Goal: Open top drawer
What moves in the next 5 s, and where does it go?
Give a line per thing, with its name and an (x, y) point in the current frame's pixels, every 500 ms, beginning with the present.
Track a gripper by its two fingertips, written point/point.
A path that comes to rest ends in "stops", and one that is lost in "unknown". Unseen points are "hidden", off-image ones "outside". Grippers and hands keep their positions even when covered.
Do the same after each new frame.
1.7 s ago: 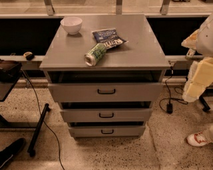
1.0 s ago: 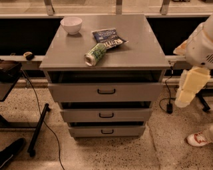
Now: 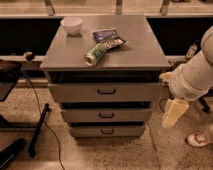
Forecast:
grey top drawer with black handle: (105, 87) (105, 87) (105, 87) (105, 87) (105, 87) (105, 87) (105, 88) (106, 90) (106, 93) stops
white robot gripper with yellow fingers: (160, 77)/(166, 126) (151, 77)/(157, 119) (144, 78)/(149, 116) (138, 80)/(142, 115) (134, 80)/(137, 112) (133, 80)/(134, 109) (131, 85)/(132, 103) (131, 92)/(132, 99) (132, 96)/(136, 113) (135, 100)/(143, 130) (139, 107)/(152, 141)

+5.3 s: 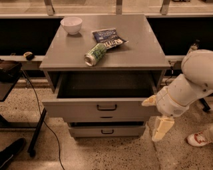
grey top drawer with black handle: (106, 95) (106, 95) (106, 95) (106, 95) (106, 95) (106, 95) (106, 97) (106, 100) stops
white robot gripper with yellow fingers: (142, 104)/(155, 139) (139, 93)/(150, 130) (136, 84)/(142, 122) (134, 87)/(138, 123) (133, 91)/(138, 124) (133, 96)/(138, 126) (134, 102)/(140, 131) (136, 104)/(145, 134) (139, 98)/(147, 130) (134, 95)/(138, 111) (132, 96)/(134, 103)

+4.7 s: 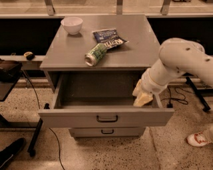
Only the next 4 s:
grey top drawer with black handle: (106, 100) (106, 100) (106, 101) (106, 102) (106, 103) (106, 105) (106, 108) (106, 110) (106, 110)
white robot gripper with yellow fingers: (133, 94)/(135, 105) (132, 97)/(134, 102) (130, 100)/(132, 103) (127, 104)/(129, 107) (124, 108)/(126, 110) (125, 112)/(127, 114) (127, 118)/(130, 120) (131, 123)/(134, 126) (135, 125)/(138, 127)

